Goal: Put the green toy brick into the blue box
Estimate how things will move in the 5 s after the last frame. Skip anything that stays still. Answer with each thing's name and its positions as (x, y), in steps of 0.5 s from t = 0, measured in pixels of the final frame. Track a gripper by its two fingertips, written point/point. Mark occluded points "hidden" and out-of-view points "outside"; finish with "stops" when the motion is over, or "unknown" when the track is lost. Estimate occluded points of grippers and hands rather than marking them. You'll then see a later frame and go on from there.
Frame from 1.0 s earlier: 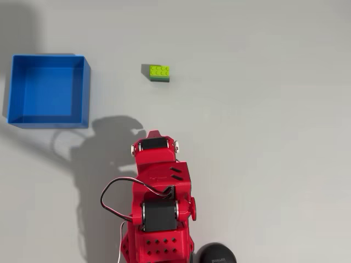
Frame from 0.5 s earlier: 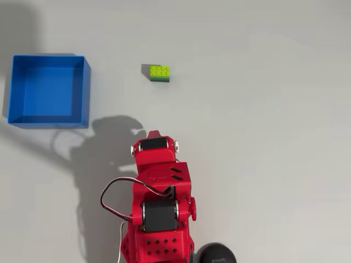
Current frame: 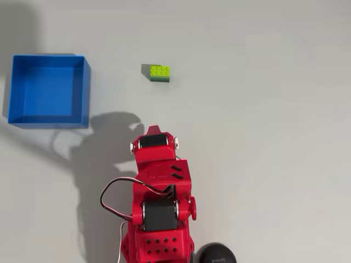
red robot gripper: (154, 126)/(154, 130) (154, 117)/(155, 122) (162, 90)/(162, 100) (169, 64)/(169, 78) (172, 63)/(171, 84) (172, 66)/(170, 88) (164, 68)/(163, 87) (162, 71)/(162, 85) (143, 77)/(144, 90) (98, 83)/(103, 95) (62, 98)/(70, 109)

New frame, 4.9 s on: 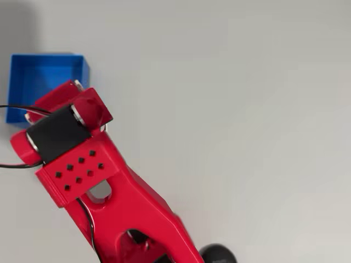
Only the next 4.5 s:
red robot gripper: (64, 100)/(72, 111) (54, 93)/(62, 104) (52, 87)/(60, 97) (50, 83)/(58, 94) (46, 78)/(57, 95) (53, 75)/(64, 93) (106, 88)/(113, 106) (151, 115)/(152, 126) (155, 124)/(155, 130) (155, 128)/(156, 133)

